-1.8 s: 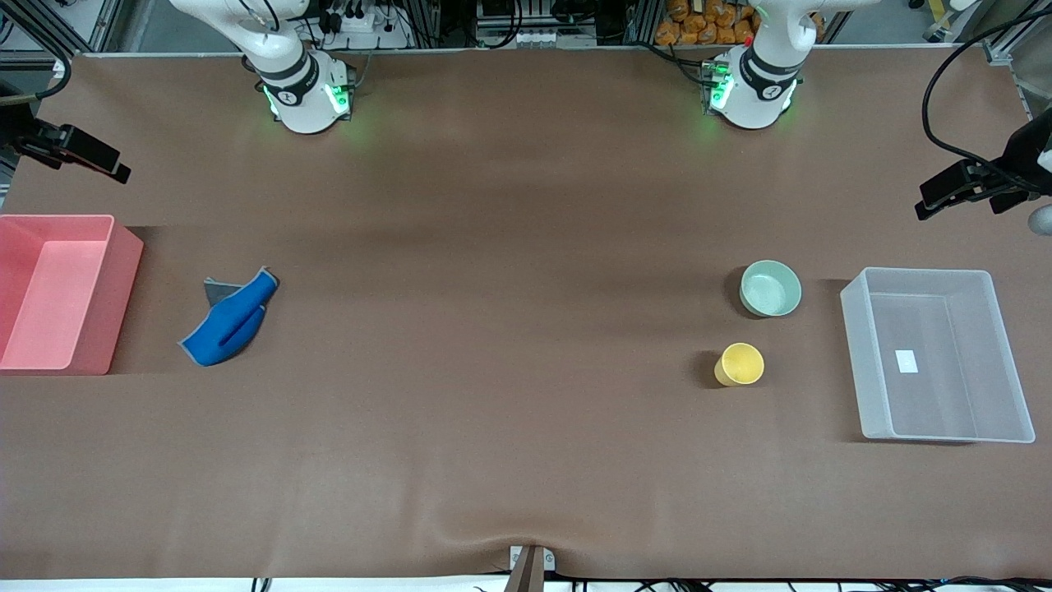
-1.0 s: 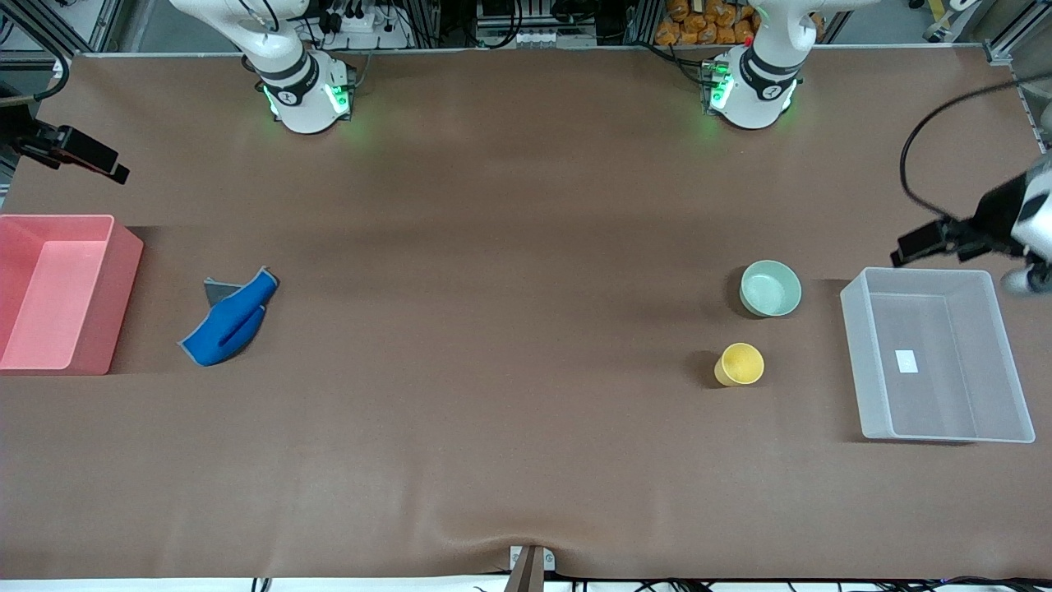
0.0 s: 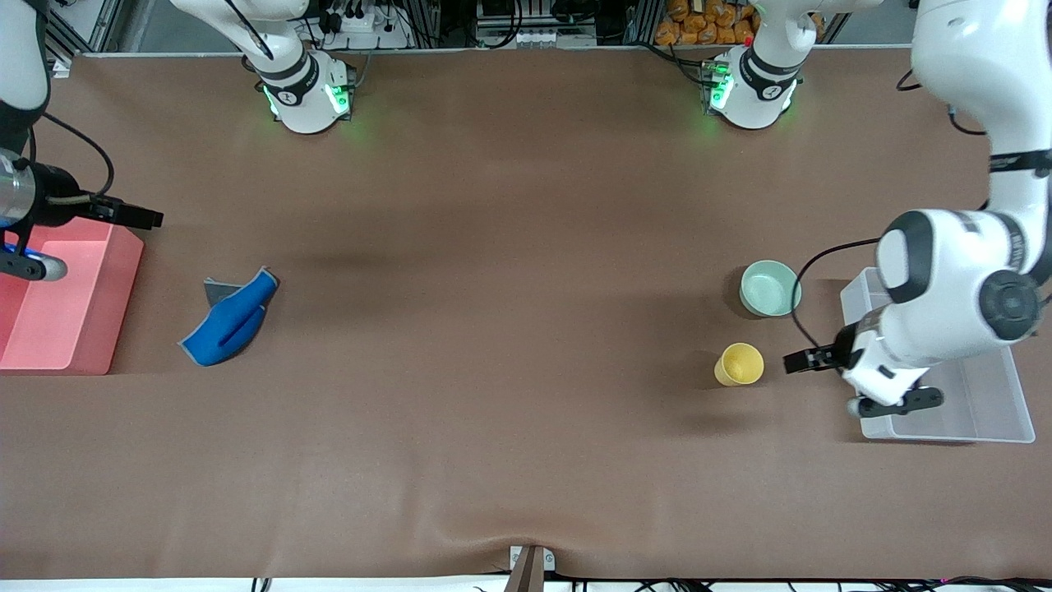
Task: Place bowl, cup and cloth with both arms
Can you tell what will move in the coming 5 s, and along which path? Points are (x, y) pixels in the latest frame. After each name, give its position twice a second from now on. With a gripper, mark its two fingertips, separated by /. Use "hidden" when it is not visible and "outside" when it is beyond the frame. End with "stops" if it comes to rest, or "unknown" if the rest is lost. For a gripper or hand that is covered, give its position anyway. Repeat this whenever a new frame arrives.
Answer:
yellow cup: (740, 365) (740, 365) (740, 365) (741, 368) (779, 370) (868, 362) (951, 344) (924, 370) (914, 382) (913, 389) (912, 391)
robot's left gripper: (788, 367)/(836, 360) (746, 372)/(789, 364) (740, 366)/(773, 360) (749, 363)/(756, 362) (785, 373)/(787, 373) (884, 359)/(886, 359) (979, 340)/(981, 340) (940, 370)/(942, 370) (927, 387)/(928, 386) (913, 393)/(941, 391) (932, 367)/(972, 364)
robot's right gripper: (105, 203)/(159, 218) (130, 237)/(181, 251) (170, 264)/(220, 275) (174, 267)/(223, 278) (174, 299)/(219, 312) (195, 336)/(235, 328) (197, 338)/(237, 330) (211, 340)/(251, 332) (215, 325)/(255, 317) (234, 322)/(249, 319) (242, 320)/(243, 320)

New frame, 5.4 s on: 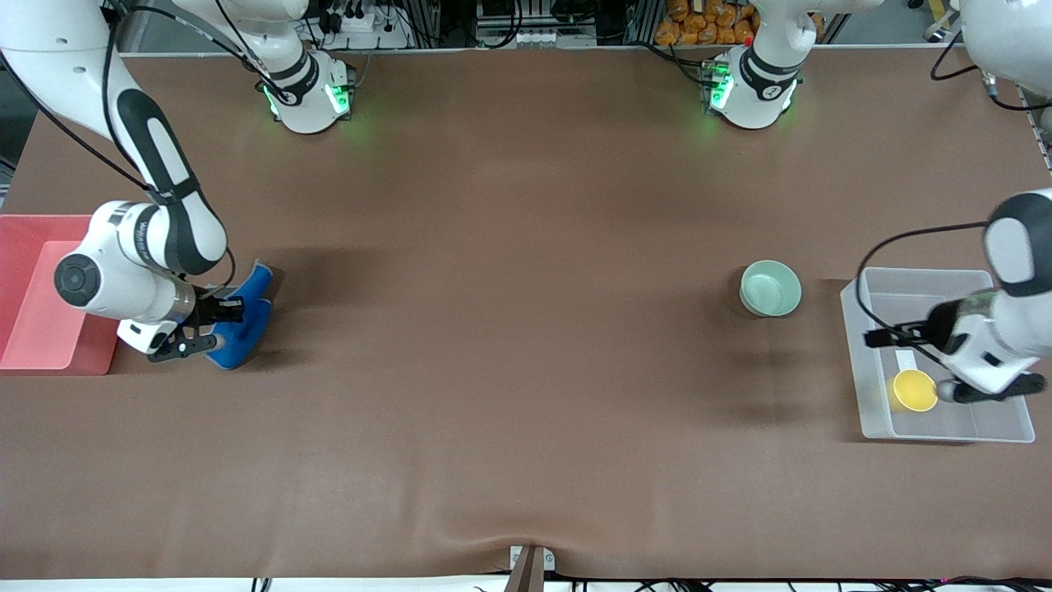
pale green bowl: (769, 288) (769, 288) (769, 288) (770, 290) (780, 301) (830, 309) (881, 317) (925, 324) (919, 326) stops
blue cloth: (238, 317) (179, 296) (114, 275) (35, 263) (22, 274) (39, 279) (55, 285) (69, 289) stops
robot's left gripper: (870, 341)/(910, 335) (807, 305)/(843, 301) (786, 293)/(817, 289) (782, 289)/(804, 286) (803, 297)/(804, 297) (919, 295)/(920, 295) (984, 291)/(986, 291) (951, 322)/(953, 322) (940, 329)/(948, 328) (959, 337)/(1006, 335) (956, 310)/(1010, 304)
robot's right gripper: (237, 317)/(238, 317) (184, 293)/(185, 293) (85, 259)/(86, 258) outside outside (16, 274)/(16, 274) (79, 282)/(80, 282) (88, 283)/(89, 282) (77, 294)/(94, 281) (27, 298)/(61, 268) (18, 284)/(70, 258)

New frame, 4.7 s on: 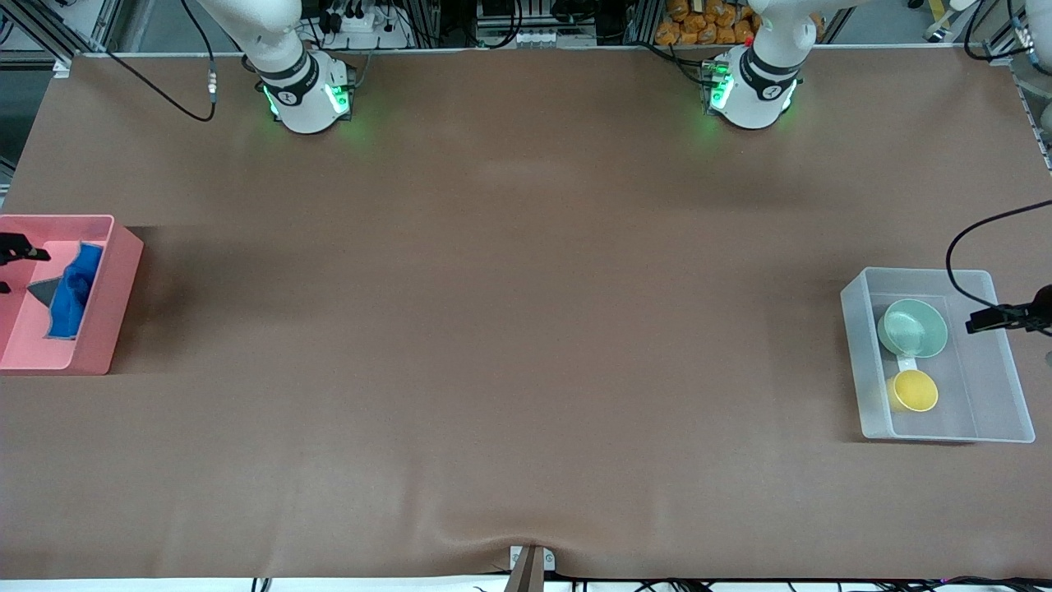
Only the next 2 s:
robot's left gripper: (970, 329)/(1023, 326) (954, 299)/(1010, 293) (963, 206)/(1028, 202) (957, 210)/(1024, 208) (923, 215)/(993, 217)
robot's right gripper: (11, 286)/(48, 257) (39, 278)/(96, 258) (77, 239)/(135, 234) (87, 213)/(144, 215) (54, 208)/(116, 209)

